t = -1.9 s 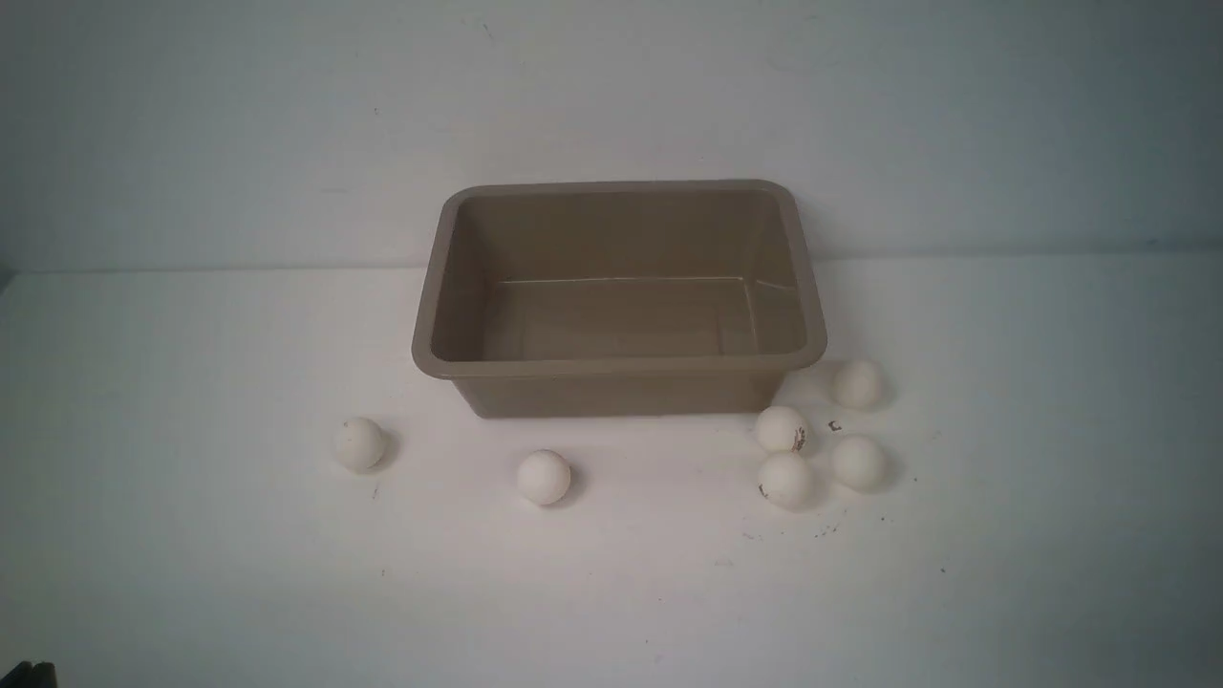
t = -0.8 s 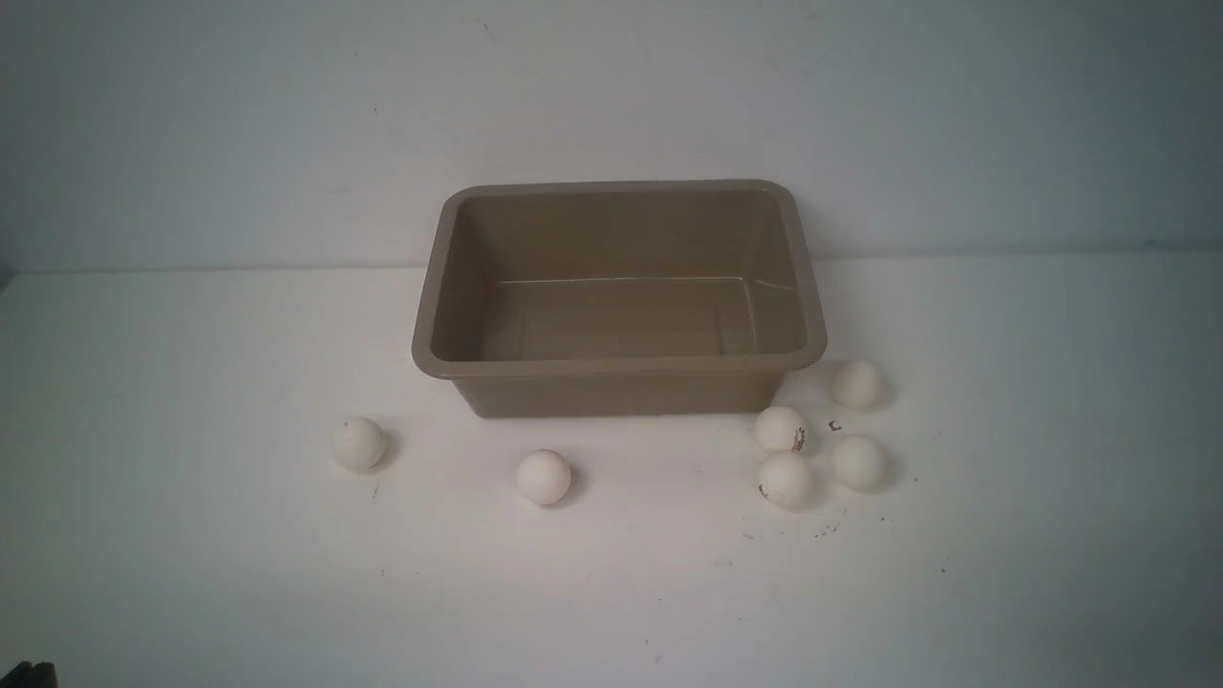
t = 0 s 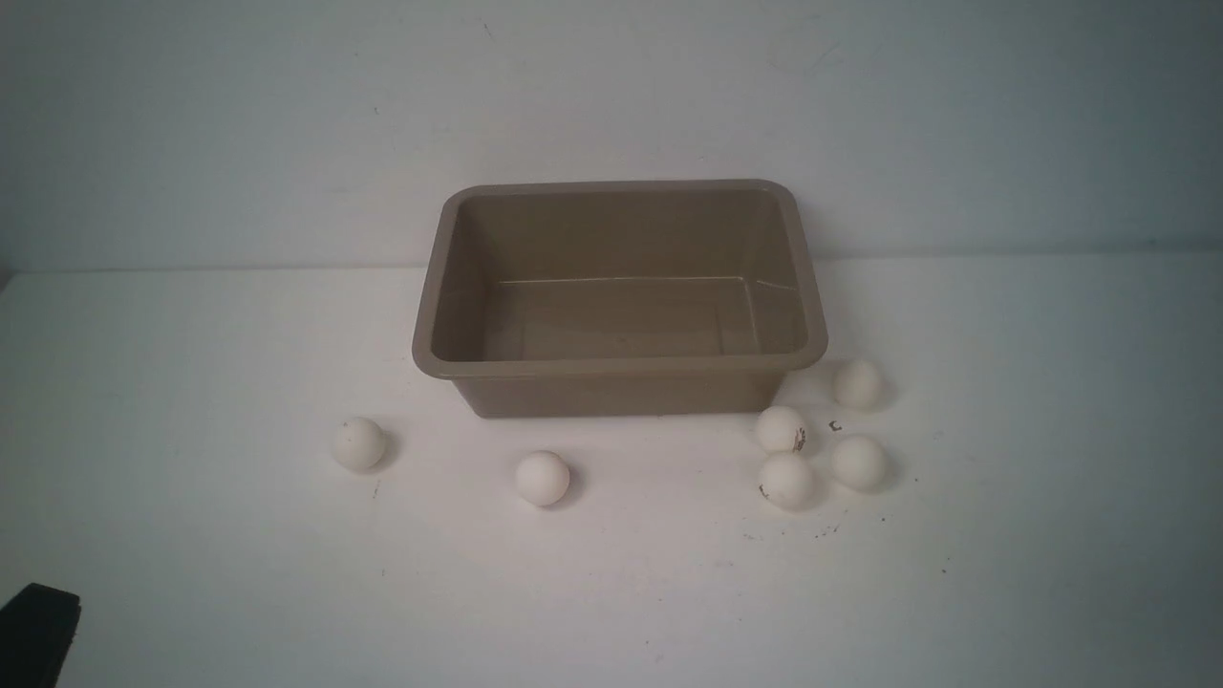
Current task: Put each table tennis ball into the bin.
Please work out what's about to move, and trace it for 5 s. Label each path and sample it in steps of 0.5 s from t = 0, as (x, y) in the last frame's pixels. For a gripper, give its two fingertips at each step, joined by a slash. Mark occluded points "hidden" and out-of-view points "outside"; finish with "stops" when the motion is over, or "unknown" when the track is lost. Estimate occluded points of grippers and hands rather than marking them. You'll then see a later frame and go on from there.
white table tennis ball: (860, 462) (860, 462) (860, 462) (860, 462) (860, 462) (860, 462) (860, 462) (869, 469) (862, 411) (759, 256) (725, 324)
robot's left gripper: (53, 602)/(53, 602) (61, 489)/(62, 489) (229, 404)/(232, 404) (252, 413)/(257, 414) (256, 425)/(262, 426) stops
robot's right gripper: outside outside (1085, 398)/(1092, 397) (931, 391)/(938, 388) (866, 415)/(908, 393) (832, 436)/(893, 411) (826, 460)/(884, 433) (840, 454)/(879, 436) (854, 401)/(896, 382) (733, 245)/(772, 230) (695, 239)/(743, 219)

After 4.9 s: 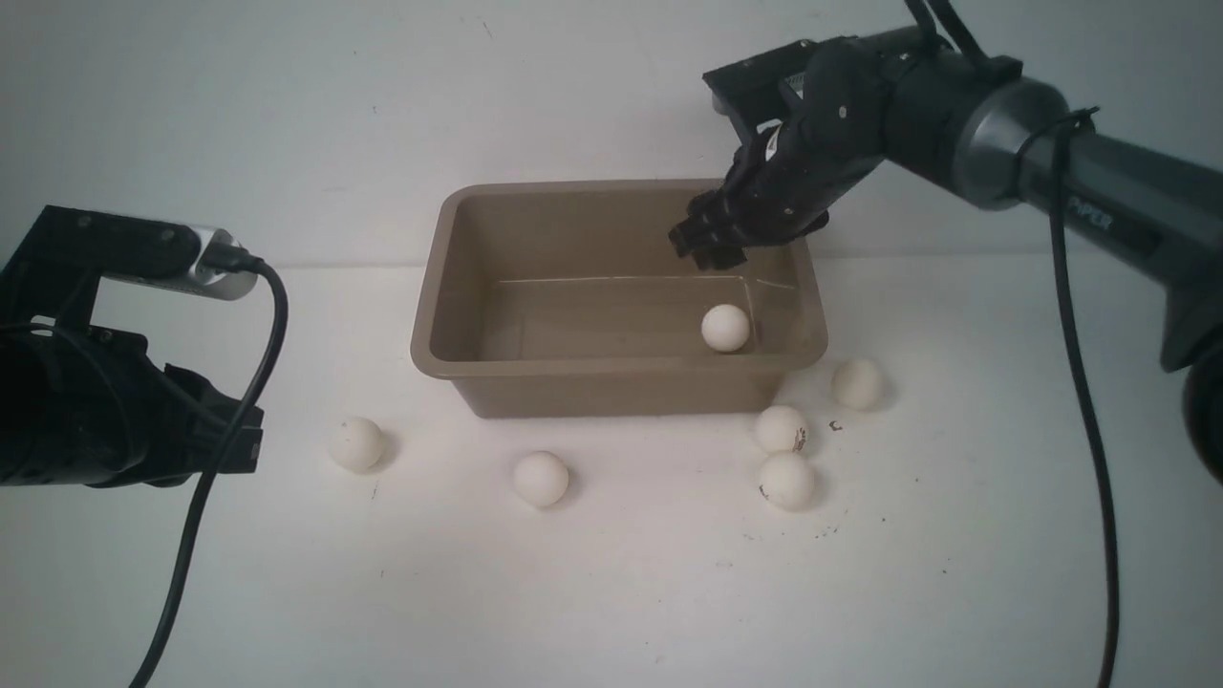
white table tennis ball: (724, 327) (729, 314) (735, 301) (731, 310) (722, 324) stops
white table tennis ball: (858, 384) (858, 384) (858, 384) (858, 384) (861, 384) (850, 247) (715, 285) (692, 328) (655, 311) (621, 293) (605, 314)
robot's right gripper: (700, 252)/(748, 232) (729, 252)/(776, 227) (884, 288)/(936, 265) (842, 367)/(889, 349) (829, 391)/(873, 373) (855, 276)/(896, 256) (686, 286)/(723, 264) (728, 202)/(784, 172) (837, 400)/(896, 369) (755, 461)/(812, 430) (761, 482)/(821, 456)

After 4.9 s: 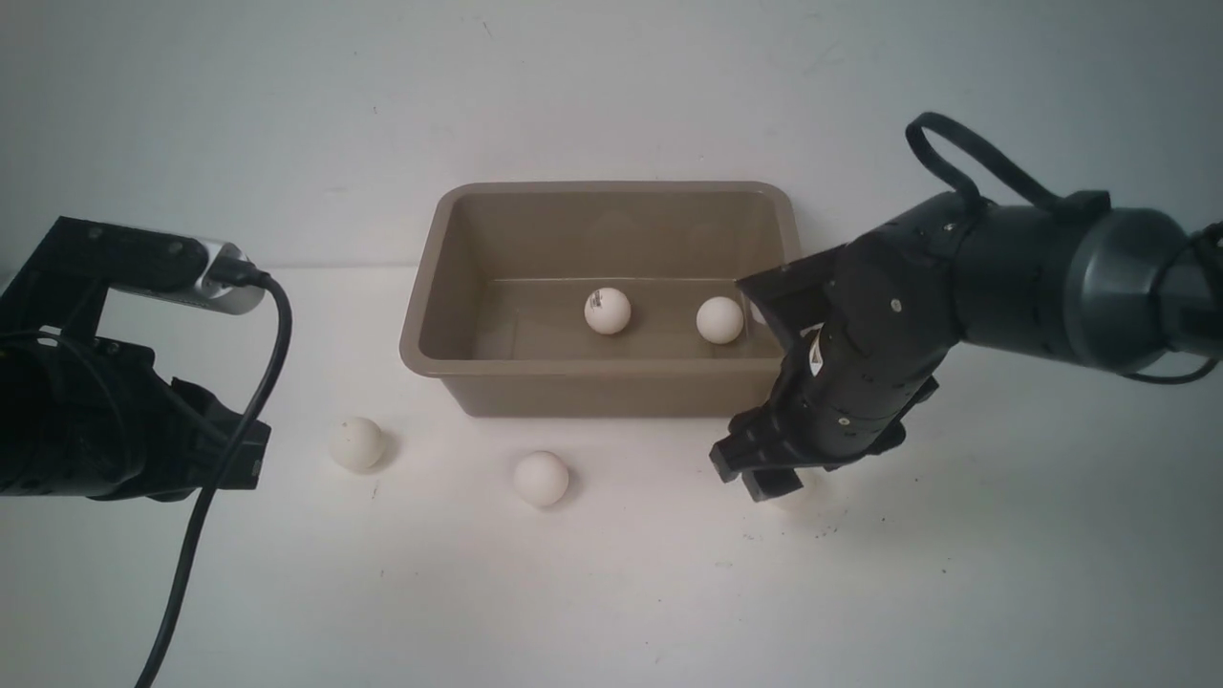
white table tennis ball: (608, 312) (586, 332) (577, 348) (572, 363) (585, 354) (592, 343) (600, 341) (589, 343) (569, 344) (558, 344) (558, 344)
white table tennis ball: (787, 480) (787, 480) (784, 478) (781, 477) (754, 383) (713, 268) (691, 324) (644, 357) (616, 354) (605, 354) (604, 354)
robot's right gripper: (762, 485)/(821, 458) (755, 462)/(817, 440) (756, 483)/(816, 461) (751, 477)/(796, 460) (712, 481)/(755, 456) (696, 255)/(736, 228) (689, 274)/(740, 239) (921, 208)/(989, 175) (802, 407)/(858, 380) (754, 427)/(806, 400) (746, 438)/(793, 413)

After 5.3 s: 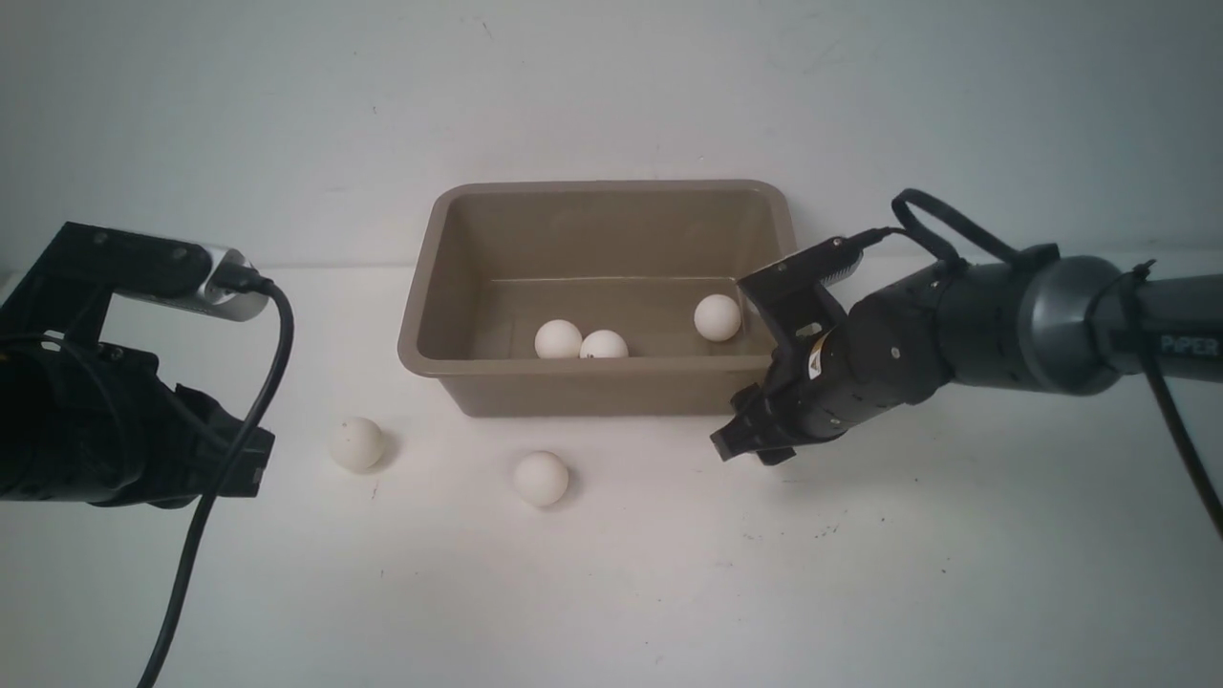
robot's right gripper: (748, 439)/(787, 417) (758, 446)/(799, 424) (681, 230)/(725, 203) (658, 287)/(696, 259) (702, 177)/(747, 148) (933, 204)/(973, 186) (885, 290)/(910, 262) (828, 327)/(845, 291) (794, 340)/(812, 304) (786, 346)/(809, 314) (787, 320)/(803, 302)

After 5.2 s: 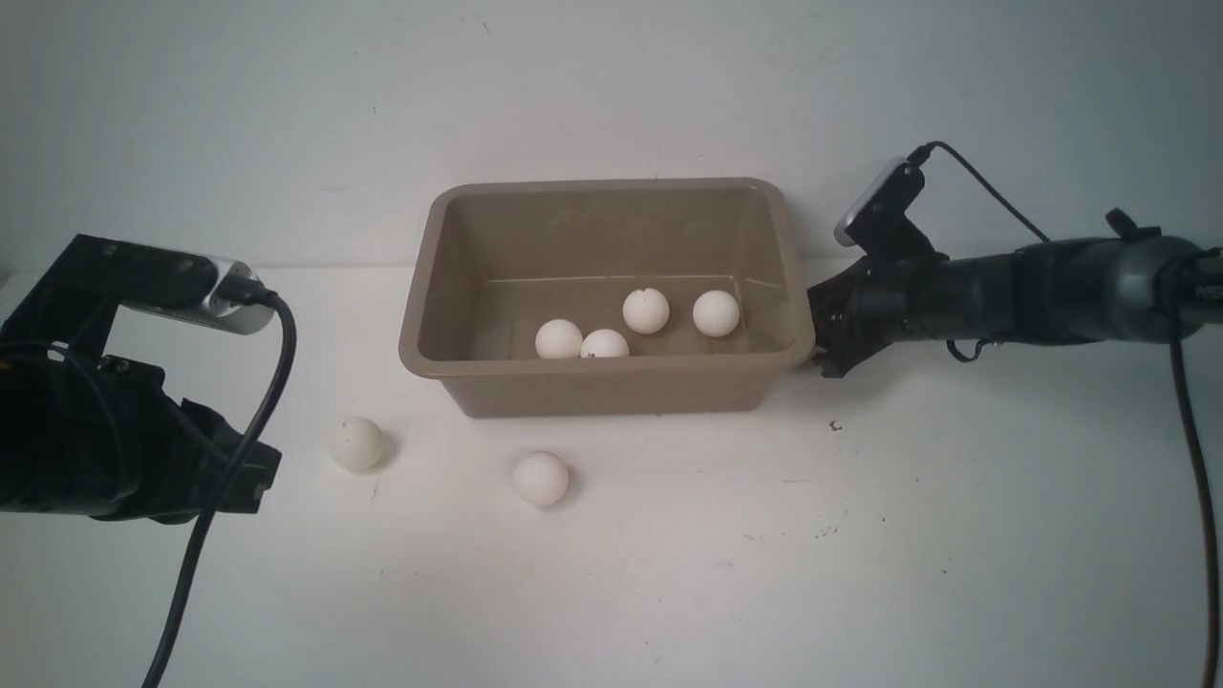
brown plastic bin: (606, 296) (606, 296) (604, 296) (599, 296) (595, 296) (592, 296) (592, 296) (591, 296) (588, 297) stops
robot's right gripper: (786, 325)/(803, 303) (796, 311)/(821, 283) (786, 274)/(813, 245) (763, 280)/(790, 252) (749, 273)/(774, 249) (748, 269)/(772, 244) (758, 264)/(782, 239) (881, 261)/(885, 258) (842, 264)/(852, 257) (797, 329)/(832, 297) (766, 346)/(799, 313)

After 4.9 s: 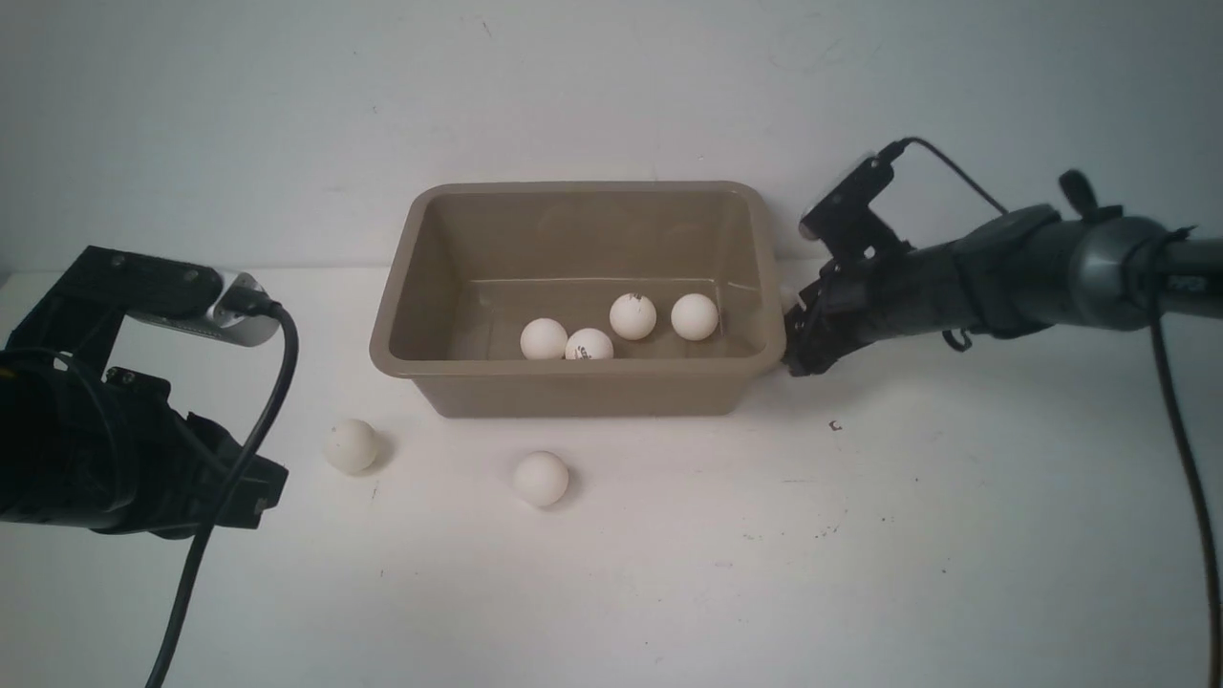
white table tennis ball: hidden hidden hidden hidden hidden hidden hidden (778, 213) (774, 190) (718, 262) (661, 334)
robot's left gripper: (272, 485)/(277, 486) (274, 491)/(279, 493) (275, 494)/(279, 496) (275, 495)/(279, 496) (275, 495)/(279, 496) (275, 495)/(279, 496) (275, 495)/(279, 496) (275, 495)/(279, 496) (274, 493)/(279, 494) (268, 471)/(272, 473) (326, 407)/(352, 414)
robot's right gripper: (765, 339)/(800, 304) (783, 332)/(789, 326) (767, 337)/(789, 310) (754, 309)/(782, 278) (742, 301)/(769, 271) (734, 278)/(760, 250) (738, 272)/(764, 245) (791, 239)/(818, 211) (727, 201)/(753, 171) (637, 299)/(668, 274) (646, 207)/(696, 170)

